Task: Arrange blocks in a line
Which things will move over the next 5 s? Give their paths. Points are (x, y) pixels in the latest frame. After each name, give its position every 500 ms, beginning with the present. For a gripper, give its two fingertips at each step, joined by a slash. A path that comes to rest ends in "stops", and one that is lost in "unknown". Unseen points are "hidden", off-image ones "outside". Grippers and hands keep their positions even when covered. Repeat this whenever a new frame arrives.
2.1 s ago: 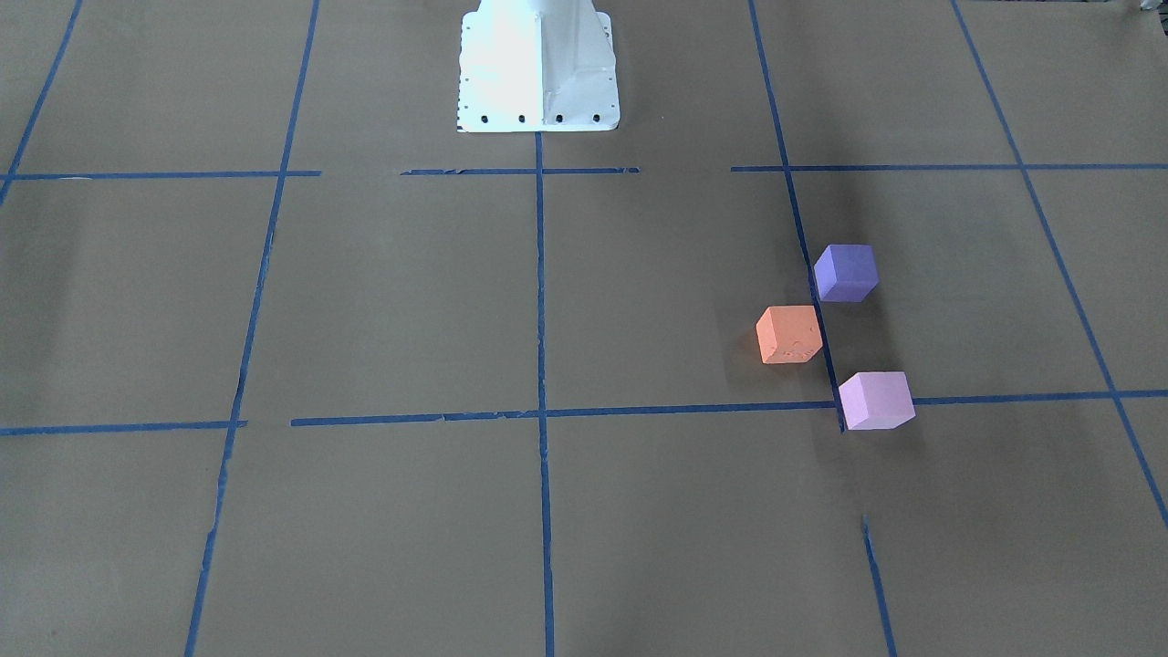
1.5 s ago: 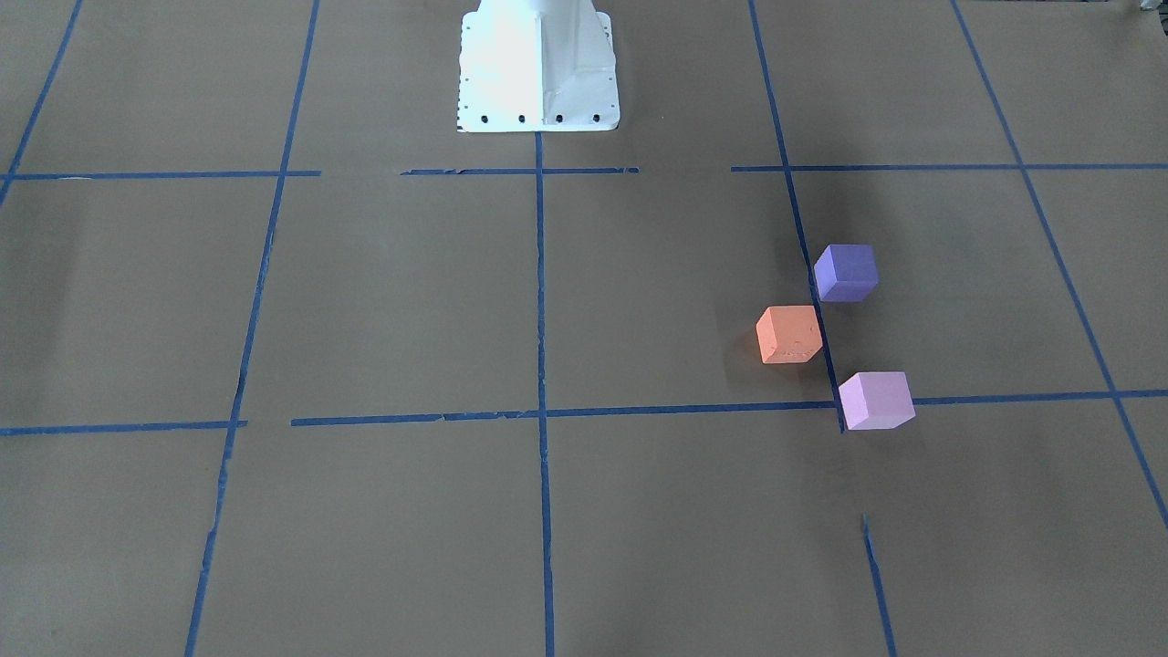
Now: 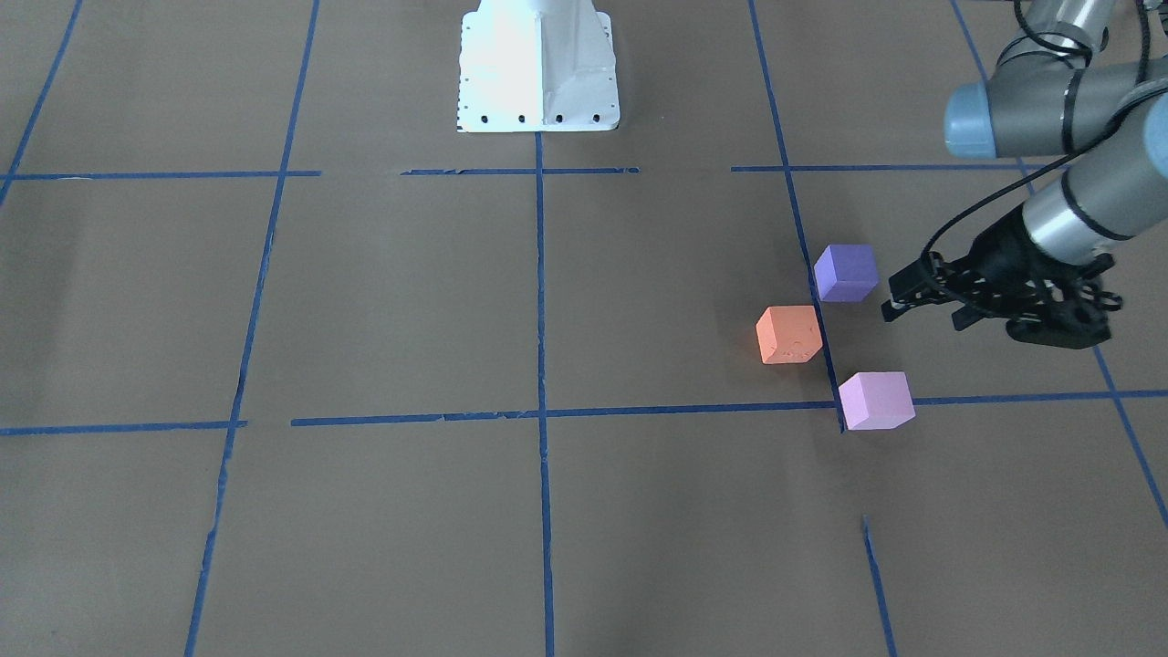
orange block: (788, 334) (788, 334) (788, 334) (788, 334) (788, 334) (789, 334) (793, 335) (797, 336) (839, 338) (862, 339) (871, 338)
robot's left gripper: (933, 322)/(869, 314) (853, 313)/(794, 308) (836, 316)/(776, 316) (825, 318)/(766, 320) (824, 322)/(765, 324) (820, 328)/(763, 330) (813, 334)/(769, 336) (811, 334)/(775, 335) (862, 338)/(824, 339) (898, 334)/(860, 335) (906, 330)/(869, 331)

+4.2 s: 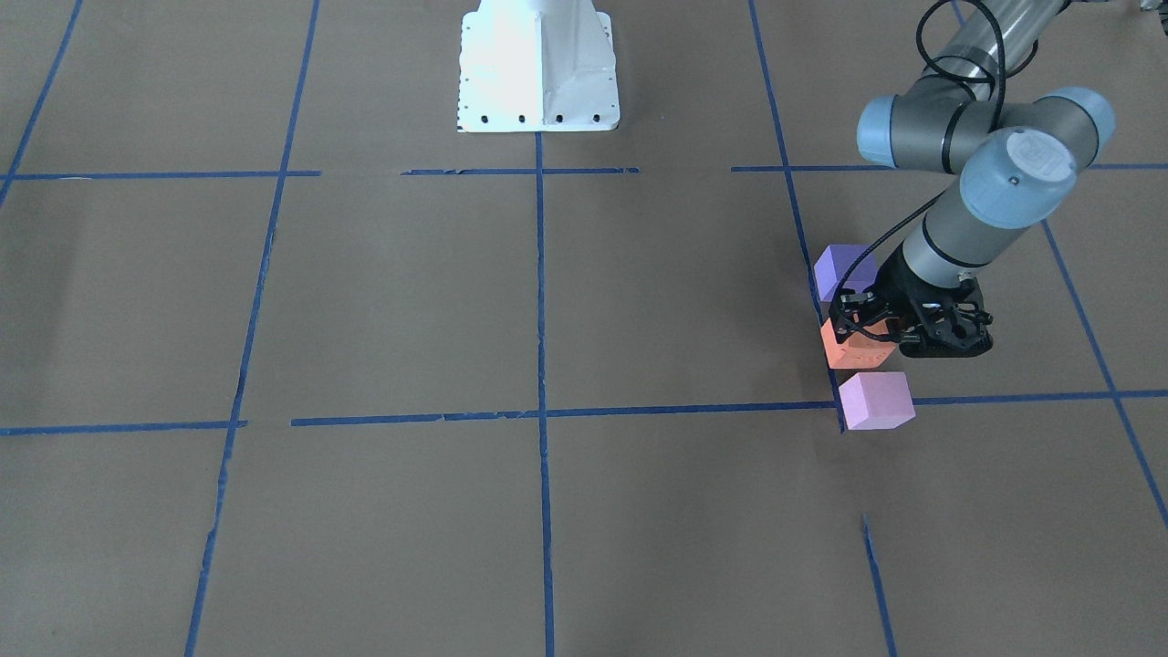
robot's left gripper: (878, 337)/(840, 338) (902, 333)/(864, 334) (905, 331)/(868, 332) (902, 336)/(865, 337) (898, 339)/(861, 340) (896, 341)/(858, 342) (895, 344)/(855, 345) (891, 343)/(850, 344) (888, 341)/(845, 342) (889, 340)/(843, 341) (889, 331)/(829, 330)

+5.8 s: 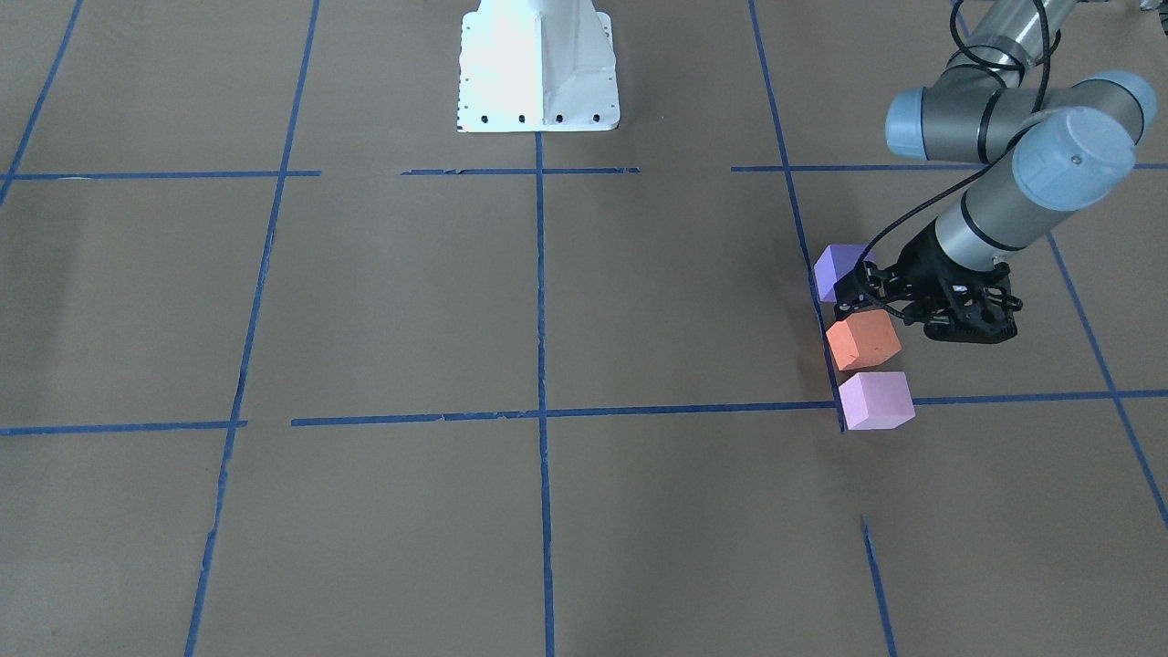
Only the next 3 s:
robot's left gripper: (904, 319)/(842, 316) (974, 328)/(909, 325) (1154, 327)/(1078, 324) outside outside outside outside

